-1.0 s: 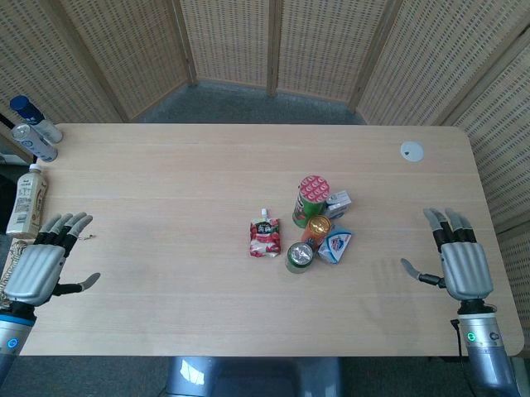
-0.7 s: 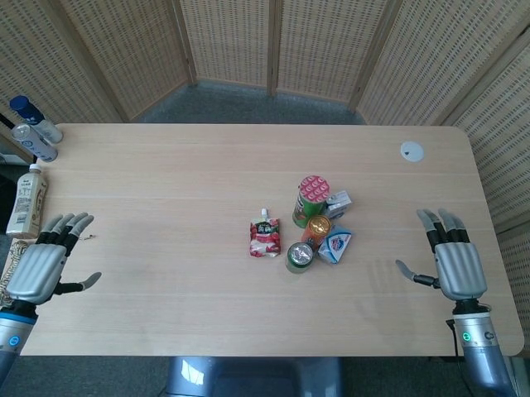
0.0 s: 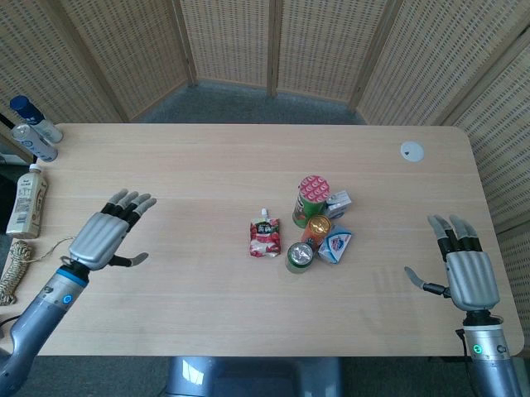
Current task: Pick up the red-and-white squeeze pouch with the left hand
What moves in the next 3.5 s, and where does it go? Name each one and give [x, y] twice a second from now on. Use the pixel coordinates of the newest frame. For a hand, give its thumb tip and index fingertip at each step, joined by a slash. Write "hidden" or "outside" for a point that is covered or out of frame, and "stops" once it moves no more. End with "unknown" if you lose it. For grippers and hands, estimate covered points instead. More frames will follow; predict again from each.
red-and-white squeeze pouch: [265, 237] [265, 237] [265, 237] [265, 237] [264, 236] [260, 235] [252, 227] [242, 208]
left hand: [147, 255]/[156, 200] [218, 254]/[241, 208] [252, 259]/[277, 220] [261, 263]/[284, 226] [259, 256]/[281, 222] [258, 251]/[275, 225] [250, 242]/[267, 218] [242, 223]/[255, 195]
right hand: [406, 268]/[429, 217] [426, 275]/[455, 224] [446, 279]/[480, 230] [457, 282]/[495, 235] [466, 284]/[506, 238] [467, 284]/[509, 238] [465, 283]/[506, 237] [455, 282]/[494, 234]

